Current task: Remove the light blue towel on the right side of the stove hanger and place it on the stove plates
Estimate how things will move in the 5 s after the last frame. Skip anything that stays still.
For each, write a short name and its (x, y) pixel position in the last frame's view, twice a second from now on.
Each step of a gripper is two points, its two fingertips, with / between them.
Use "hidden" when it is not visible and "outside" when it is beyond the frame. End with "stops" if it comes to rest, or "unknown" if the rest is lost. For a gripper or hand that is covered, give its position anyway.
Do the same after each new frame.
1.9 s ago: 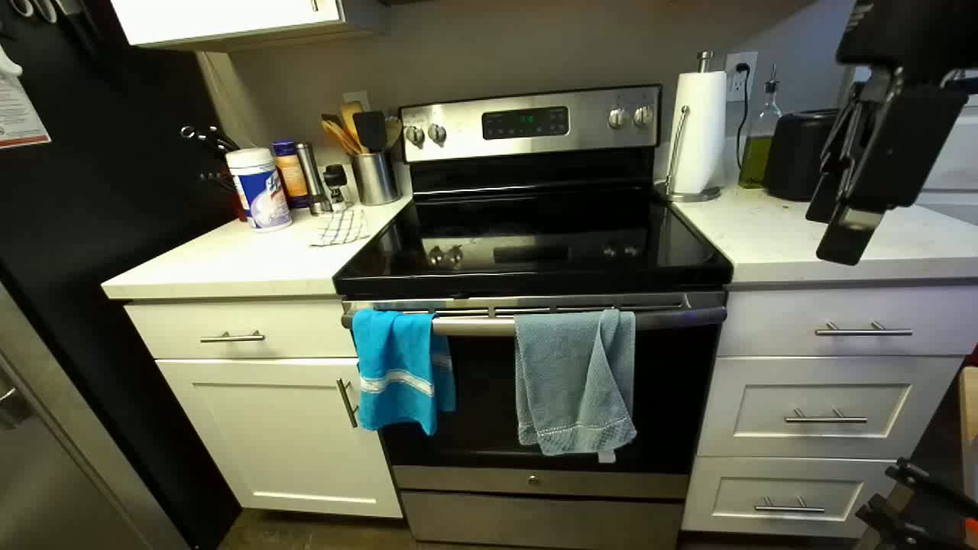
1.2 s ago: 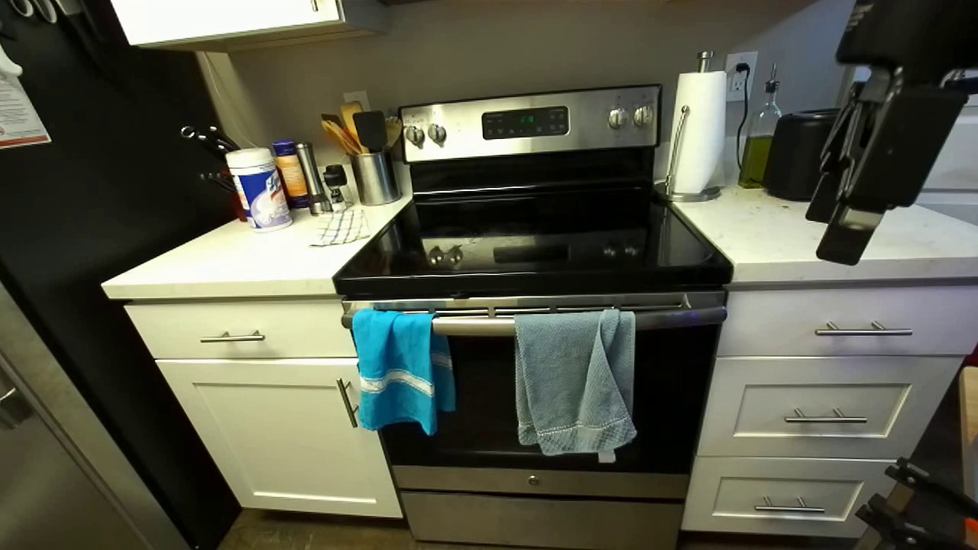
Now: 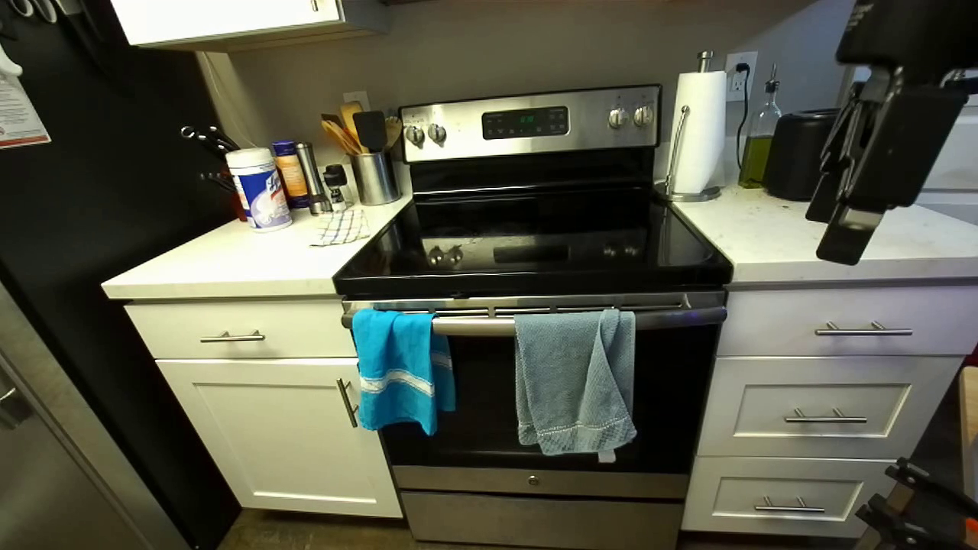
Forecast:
gripper: (822, 221)/(834, 258) (764, 214)/(755, 244) (650, 170)/(622, 187) (632, 151)/(617, 168) (627, 160)/(623, 182) (612, 169)/(609, 194) (611, 170)/(608, 195) (577, 198)/(572, 226) (551, 255)/(546, 286) (543, 283)/(540, 316) (544, 303)/(540, 337)

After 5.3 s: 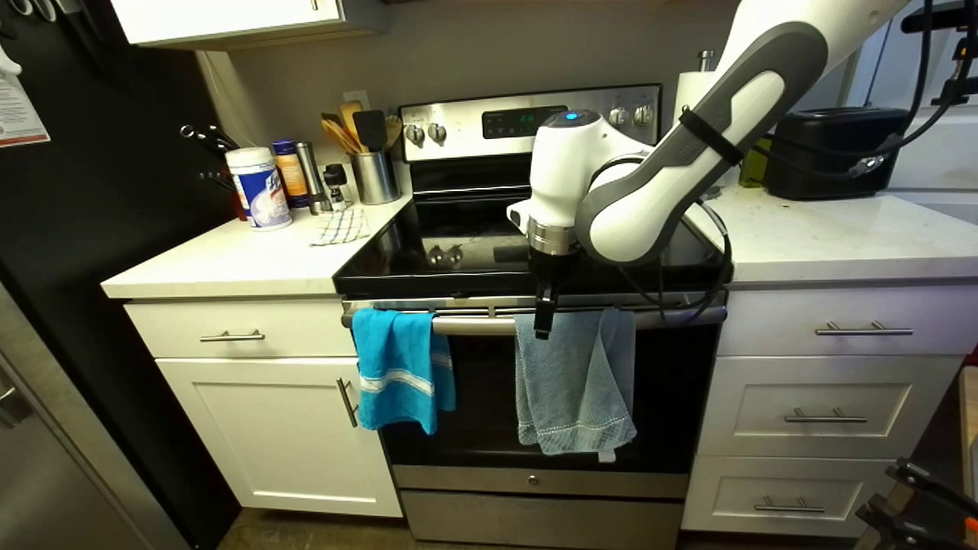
gripper: (548, 303)/(542, 337) (552, 304)/(545, 337) (550, 317)/(544, 344) (545, 318)/(542, 332) (544, 317)/(541, 331) (533, 303)/(528, 318) (528, 289)/(522, 302) (528, 295)/(517, 324) (536, 302)/(524, 339) (549, 311)/(538, 350) (550, 314)/(542, 340)

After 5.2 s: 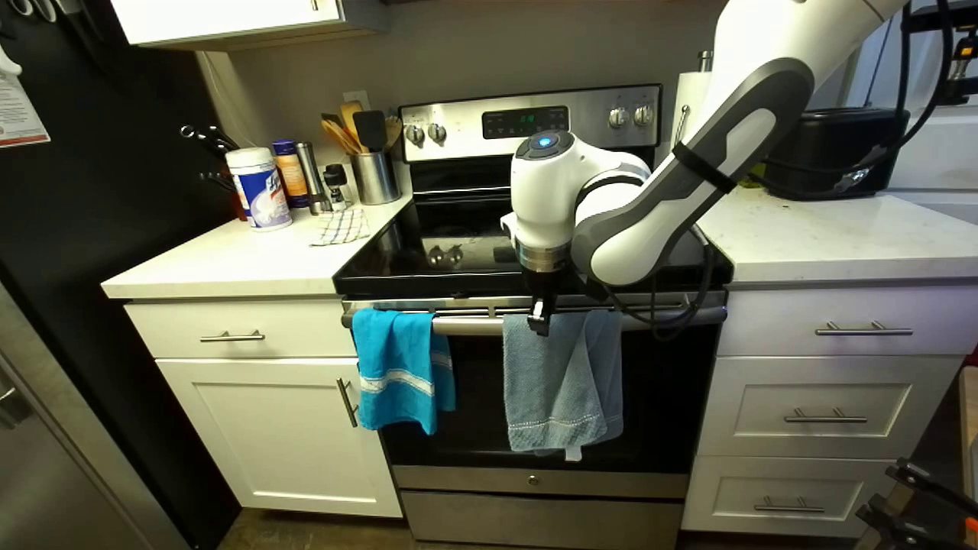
light blue towel: (562, 379) (555, 376) (548, 374) (534, 367) (526, 351) (523, 325) (520, 298) (517, 258) (521, 235) (526, 227) (528, 219)
gripper: (548, 314)/(543, 333) (540, 317)/(539, 320) (539, 317)/(538, 319) (530, 305)/(529, 306) (527, 290)/(526, 292) (524, 264)/(523, 266) (522, 226)/(521, 228) (523, 177)/(522, 179) (529, 152)/(528, 154) (539, 136)/(538, 138) (537, 142)/(536, 143)

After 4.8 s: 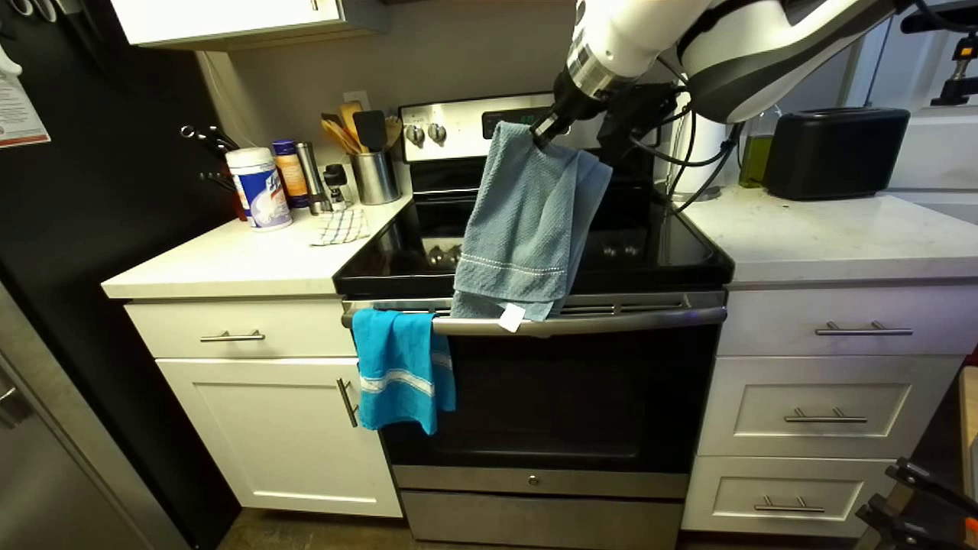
light blue towel: (529, 222) (526, 216) (519, 194) (510, 171) (474, 141) (479, 153) (484, 164) (490, 175) (500, 175) (508, 212) (523, 255)
gripper: (540, 142)/(538, 143) (539, 138)/(537, 139) (541, 113)/(539, 112) (523, 74)/(521, 73) (484, 41)/(482, 39) (456, 77)/(454, 74) (482, 98)/(481, 96) (501, 87)/(499, 85) (513, 85)/(511, 82) (515, 121)/(507, 110) (523, 145)/(498, 116)

